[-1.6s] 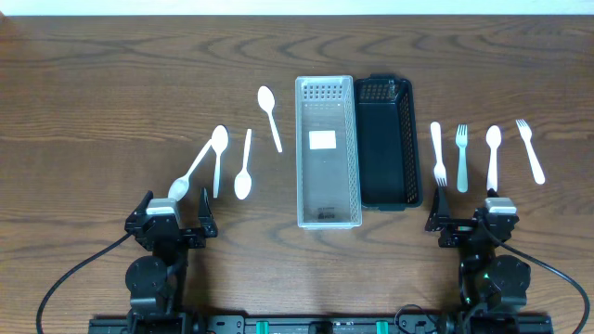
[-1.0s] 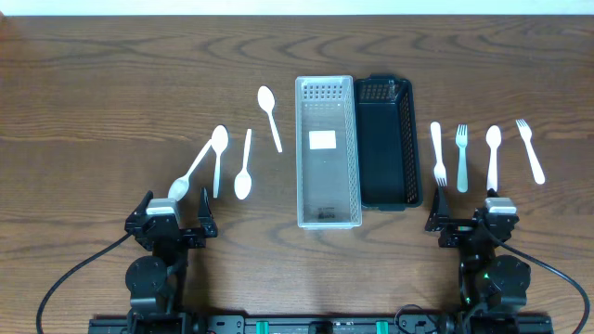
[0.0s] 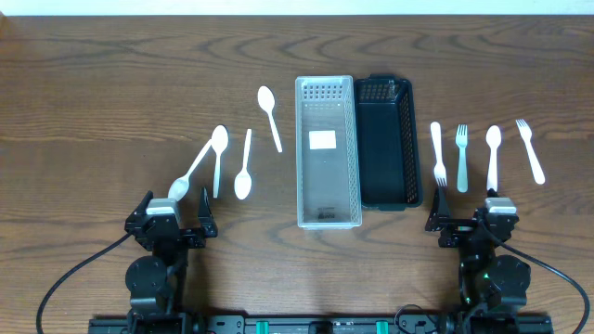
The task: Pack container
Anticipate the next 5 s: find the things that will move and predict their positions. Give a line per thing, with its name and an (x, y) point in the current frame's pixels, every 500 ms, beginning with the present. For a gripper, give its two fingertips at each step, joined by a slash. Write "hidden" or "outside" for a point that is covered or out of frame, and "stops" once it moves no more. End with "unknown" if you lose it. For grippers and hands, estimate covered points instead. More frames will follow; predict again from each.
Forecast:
robot's right gripper: (438, 188)/(488, 190) (438, 187)/(487, 190) (459, 174)/(513, 180) (487, 126)/(549, 131) (467, 134)/(519, 132) (505, 143)/(554, 143) (510, 156)/(554, 151) (511, 162)/(552, 156) (511, 155)/(553, 149) (514, 154)/(542, 151) (531, 152)/(532, 152)

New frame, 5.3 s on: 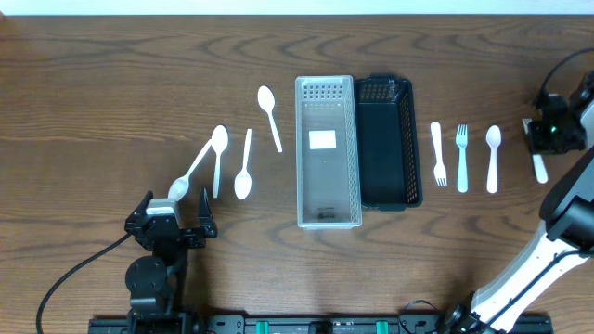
white plastic fork: (536, 150) (493, 77) (407, 84) (390, 117) (383, 140) (382, 146) stops
white plastic spoon: (493, 158) (493, 158) (493, 158) (493, 158) hidden (493, 158) (493, 158) (493, 158) (496, 159) (491, 154) (435, 118)
robot's right gripper: (538, 145)/(539, 145) (486, 67)/(488, 67) (394, 81)/(395, 81) (386, 117)/(388, 117) (367, 123)/(410, 125) (471, 121)/(514, 125) (491, 150)/(536, 156) (481, 165)/(524, 172) (496, 162)/(507, 164) (502, 164)/(503, 164) (457, 95)/(459, 95)

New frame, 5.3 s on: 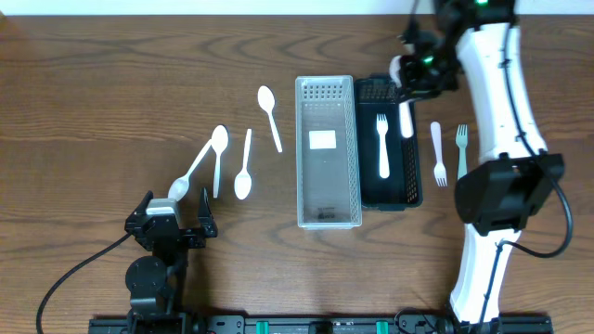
white plastic spoon: (402, 96) (379, 130) (364, 144) stops
light teal plastic fork: (462, 158) (462, 158) (462, 158) (462, 158) (462, 158) (462, 158) (467, 158) (465, 148) (423, 97) (379, 128) (387, 135)
robot's right gripper: (399, 100)/(400, 100) (375, 124)/(399, 125) (423, 110)/(467, 114) (472, 133)/(517, 138) (458, 152)/(501, 156) (448, 160)/(489, 163) (467, 160)/(470, 160) (476, 146)/(479, 146) (418, 99)/(421, 99) (380, 101)/(407, 99) (414, 99)/(461, 99)

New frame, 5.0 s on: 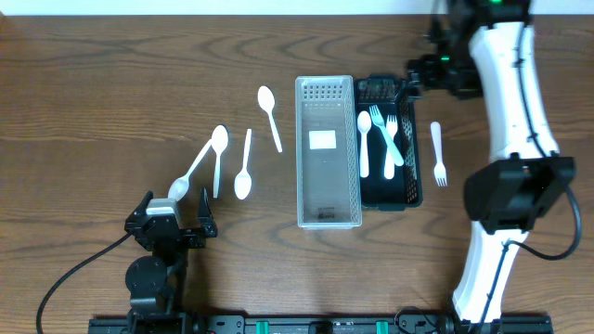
white plastic fork: (438, 154) (438, 154) (438, 154) (438, 154) (438, 154) (444, 155) (448, 153) (430, 149) (408, 144) (385, 139) (381, 138)
robot's right gripper: (414, 99)/(461, 99) (439, 124)/(484, 127) (425, 147)/(467, 148) (422, 158)/(463, 156) (426, 162)/(466, 157) (441, 158)/(451, 156) (447, 157)/(448, 156) (451, 97)/(451, 97) (370, 103)/(379, 103) (375, 106)/(404, 105) (481, 103)/(531, 110)

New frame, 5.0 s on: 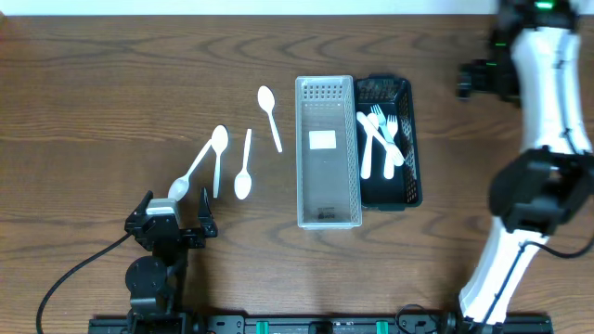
robot's left gripper: (153, 193)/(202, 190) (153, 193)/(202, 190) (153, 192)/(202, 189) (148, 181)/(201, 182) (149, 139)/(200, 148) (156, 147)/(200, 159) (162, 156)/(202, 168) (170, 166)/(208, 176) (168, 163)/(205, 172) stops
robot's right gripper: (471, 102)/(521, 107) (533, 116)/(581, 135) (518, 128)/(563, 146) stops

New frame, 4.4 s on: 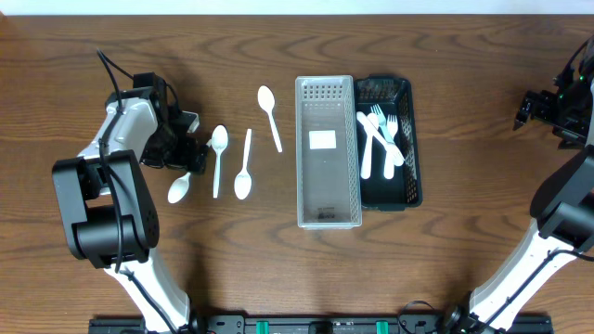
white plastic spoon: (188, 173) (188, 173) (188, 173) (188, 173) (186, 173) (188, 158) (197, 123) (245, 109) (312, 137) (324, 165) (311, 170)
robot's left gripper: (165, 164)/(202, 171) (167, 163)/(205, 170) (166, 163)/(204, 171) (167, 166)/(205, 174) (180, 170)/(192, 172) (185, 171)/(186, 171) (178, 136)/(179, 137) (255, 111)/(257, 111) (316, 136)/(322, 136) (312, 124)/(344, 126) (236, 107)/(285, 103)

